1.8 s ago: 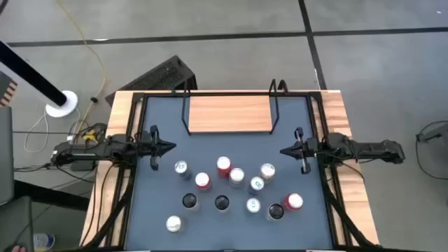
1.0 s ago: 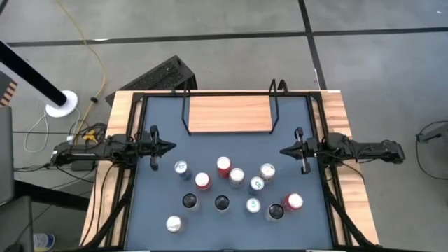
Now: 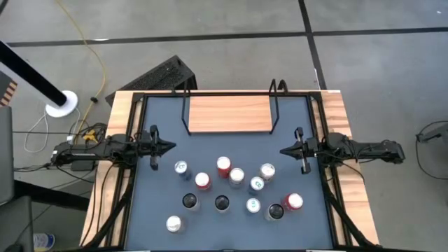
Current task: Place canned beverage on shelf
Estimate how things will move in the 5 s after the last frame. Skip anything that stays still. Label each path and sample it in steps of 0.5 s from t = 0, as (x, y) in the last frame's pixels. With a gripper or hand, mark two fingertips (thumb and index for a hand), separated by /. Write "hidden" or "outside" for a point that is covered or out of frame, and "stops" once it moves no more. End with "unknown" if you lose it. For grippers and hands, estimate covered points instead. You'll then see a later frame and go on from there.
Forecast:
robot's left gripper: (176, 145)/(176, 145) (176, 144)/(176, 144) (170, 127)/(170, 127) (166, 114)/(166, 116) (174, 106)/(176, 111) (176, 107)/(178, 112) (177, 110)/(178, 115) (178, 114)/(178, 119) stops
robot's right gripper: (280, 152)/(280, 152) (282, 147)/(282, 147) (291, 136)/(291, 136) (302, 118)/(303, 108) (293, 137)/(294, 126) (285, 166)/(284, 151) (275, 176)/(274, 160) (269, 179)/(267, 163) stops

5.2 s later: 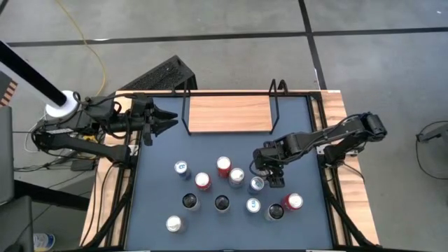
silver Diet Coke can: (266, 173) (266, 173) (266, 171) (265, 157) (264, 138) (265, 125) (264, 117) (264, 104) (264, 98) (262, 96) (261, 94)
hand on the right: outside outside outside outside outside outside outside (298, 251)/(301, 244) (297, 246)/(302, 236) (296, 243)/(301, 232) (294, 241)/(299, 229)
robot's right gripper: (266, 179)/(265, 165) (266, 177)/(265, 167) (266, 173)/(266, 164) (265, 160)/(265, 151) (265, 139)/(267, 129) (266, 124)/(268, 115) (265, 119)/(266, 110) (264, 104)/(265, 96) (265, 98)/(266, 91) (263, 96)/(264, 88) (262, 94)/(263, 87)

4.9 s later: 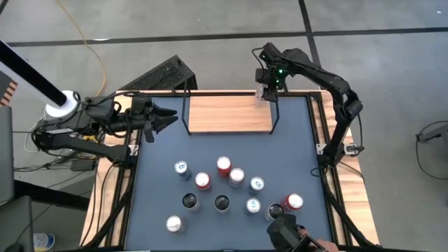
robot's right gripper: (262, 94)/(263, 87) (259, 94)/(260, 86) (262, 93)/(263, 86) (260, 97)/(261, 89) (260, 98)/(262, 88) (260, 96)/(262, 86) (260, 96)/(262, 86) (261, 98)/(263, 88) (260, 97)/(263, 85) (257, 89)/(260, 76) (266, 85)/(270, 71)

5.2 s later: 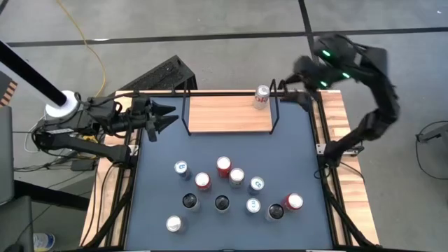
robot's left gripper: (177, 108)/(179, 115) (182, 110)/(185, 118) (175, 111)/(177, 119) (176, 120)/(175, 128) (180, 125)/(180, 133) (179, 131)/(178, 140) stops
robot's right gripper: (281, 102)/(283, 87) (287, 143)/(292, 129) (250, 154)/(256, 140) (236, 156)/(240, 140) (239, 179)/(242, 162) (235, 183)/(239, 167) (235, 187)/(238, 168) (234, 181)/(238, 163) (235, 184)/(238, 166) (235, 187)/(237, 169) (234, 183)/(236, 168)

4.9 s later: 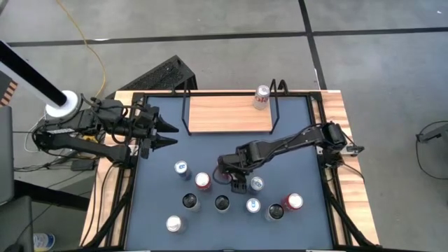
silver Diet Coke can: (237, 178) (237, 177) (239, 165) (244, 145) (249, 126) (257, 112) (258, 110) (260, 107) stops
robot's right gripper: (234, 183)/(236, 167) (235, 181)/(237, 169) (240, 178)/(242, 167) (238, 164)/(240, 153) (248, 127)/(251, 117) (255, 110)/(260, 102) (259, 105)/(264, 98) (260, 105)/(265, 97) (259, 105)/(264, 97) (261, 109)/(266, 101) (260, 108)/(265, 101)

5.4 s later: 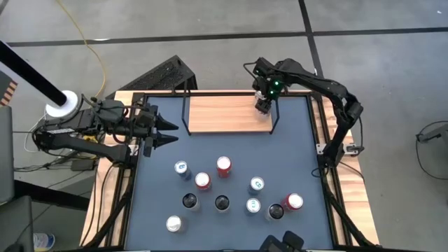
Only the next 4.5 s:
robot's right gripper: (260, 109)/(266, 100) (260, 109)/(266, 101) (261, 112)/(266, 103) (262, 114)/(269, 103) (265, 116)/(272, 102) (261, 108)/(270, 94) (259, 122)/(264, 109) (269, 122)/(269, 121) (266, 116)/(266, 116) (265, 113)/(265, 113)

